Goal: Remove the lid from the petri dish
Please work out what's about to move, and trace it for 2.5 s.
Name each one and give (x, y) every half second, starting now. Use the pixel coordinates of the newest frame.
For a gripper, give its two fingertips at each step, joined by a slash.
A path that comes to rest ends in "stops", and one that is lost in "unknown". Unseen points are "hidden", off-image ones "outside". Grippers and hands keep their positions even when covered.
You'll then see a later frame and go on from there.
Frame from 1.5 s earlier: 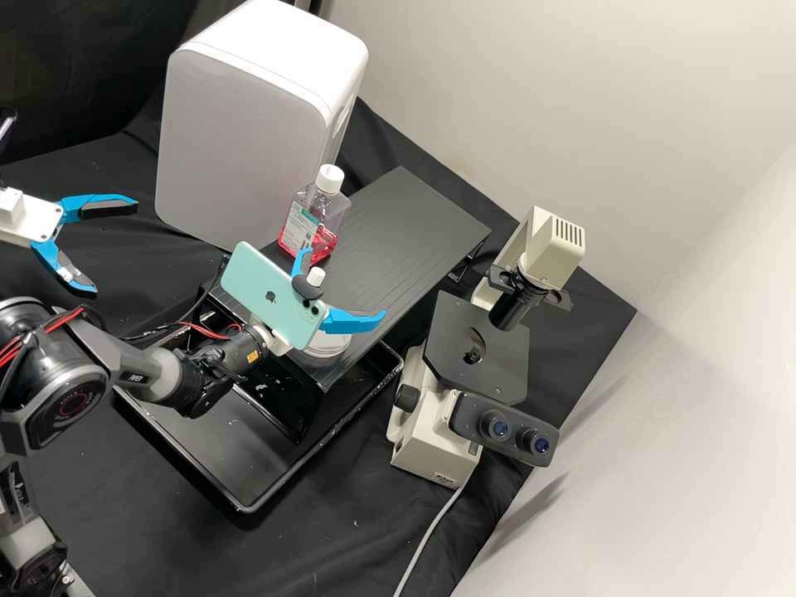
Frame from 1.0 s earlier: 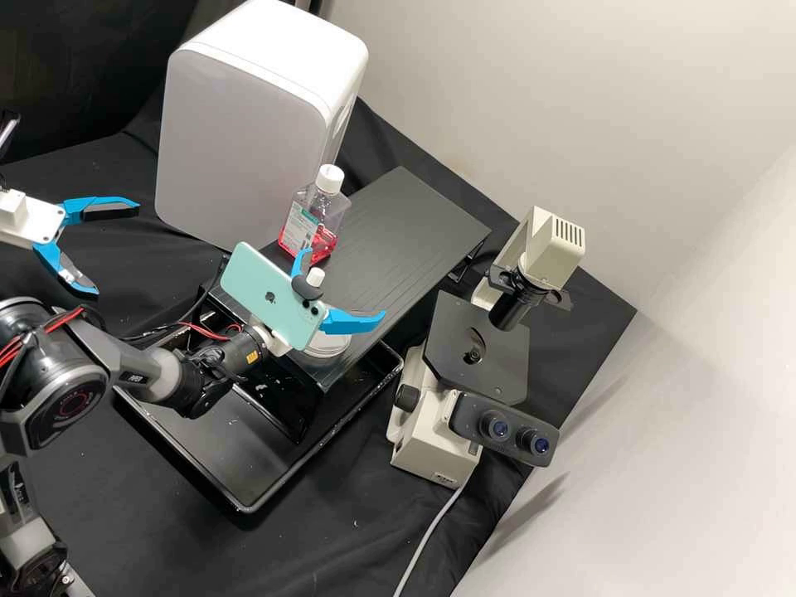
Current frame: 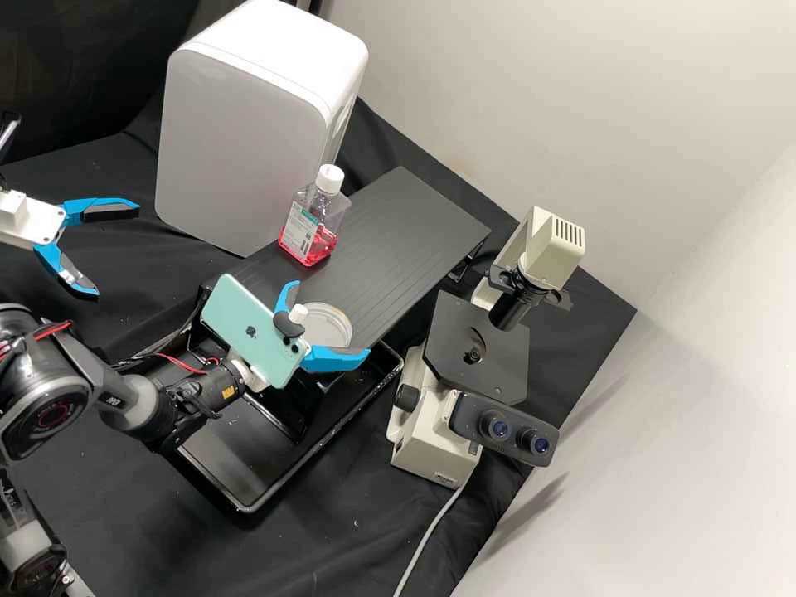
robot's right gripper: (364, 355)/(293, 285) (364, 355)/(299, 288) (356, 342)/(304, 290) (356, 342)/(304, 290) (353, 335)/(299, 282) (352, 327)/(297, 275)

